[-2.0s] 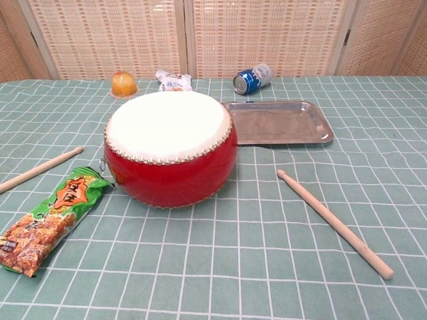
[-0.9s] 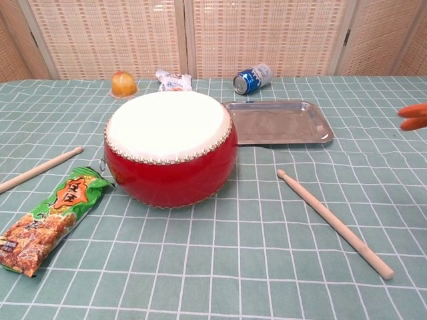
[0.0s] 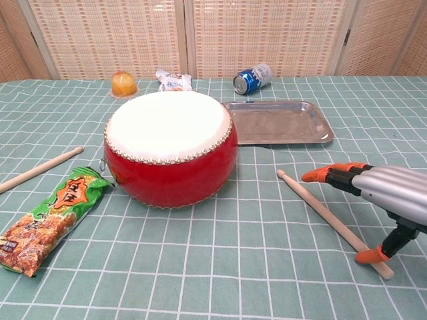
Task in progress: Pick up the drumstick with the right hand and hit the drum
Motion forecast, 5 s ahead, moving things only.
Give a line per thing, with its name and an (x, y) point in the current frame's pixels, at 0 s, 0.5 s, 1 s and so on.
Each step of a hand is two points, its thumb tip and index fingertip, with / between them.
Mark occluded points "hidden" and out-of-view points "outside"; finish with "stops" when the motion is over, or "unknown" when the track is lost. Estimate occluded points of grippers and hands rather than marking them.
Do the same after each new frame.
wooden drumstick: (336, 224) (342, 206) (339, 201) (339, 201) (338, 199) (324, 171) (340, 128) (342, 117) (348, 126) (359, 132) (362, 135)
right robot hand: (356, 258)/(302, 178) (380, 225)/(336, 153) (364, 201)/(328, 141) (310, 209)/(297, 191) (305, 207)/(297, 195) (302, 171)/(296, 159) (338, 109)/(331, 101) (350, 86)/(341, 81) (350, 96)/(333, 89) (349, 118)/(332, 111) (341, 144)/(325, 134)

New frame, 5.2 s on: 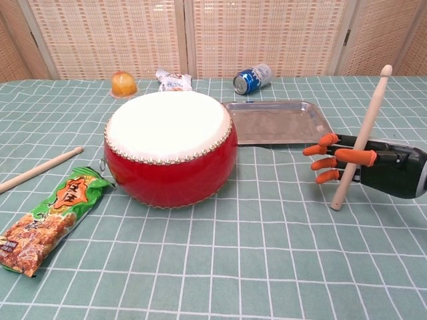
wooden drumstick: (362, 137) (351, 148) (351, 148) (355, 117) (326, 87) (274, 72) (248, 80) (247, 84) (250, 82) (252, 82) (253, 85)
right robot hand: (336, 154)/(320, 143) (321, 159)/(329, 152) (315, 157)/(347, 154) (318, 135)/(358, 131) (305, 115)/(339, 105) (277, 103)/(297, 86) (253, 105)/(267, 91) (249, 106)/(263, 93) (250, 103)/(264, 91) (251, 102)/(266, 91) (250, 107)/(266, 95)

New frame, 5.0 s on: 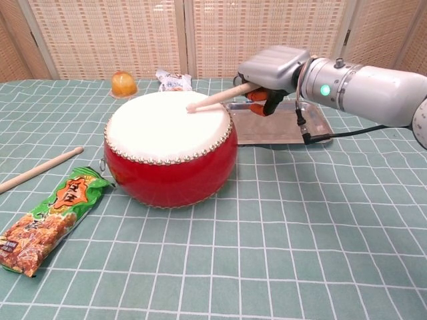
wooden drumstick: (253, 85) (241, 58) (256, 87) (244, 69) (245, 65) (256, 79) (252, 68) (251, 69) (246, 60) (255, 74) (282, 73)
right robot hand: (250, 107)/(266, 95) (239, 86)/(259, 75) (253, 107)/(269, 97) (242, 94)/(261, 83) (246, 90)/(264, 78) (253, 100)/(270, 90) (248, 92)/(268, 83) (247, 91)/(266, 81) (245, 83)/(264, 73) (251, 95)/(268, 86) (279, 96)/(295, 87)

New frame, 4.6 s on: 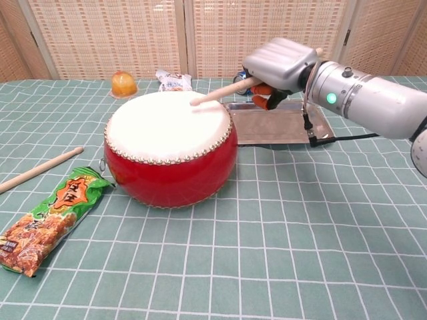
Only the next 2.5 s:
wooden drumstick: (258, 79) (285, 74) (281, 103) (283, 120) (284, 126) (284, 126)
right robot hand: (253, 99)/(270, 90) (283, 97)/(298, 88) (280, 119)/(291, 113) (277, 123)/(279, 108) (288, 110)/(279, 84) outside

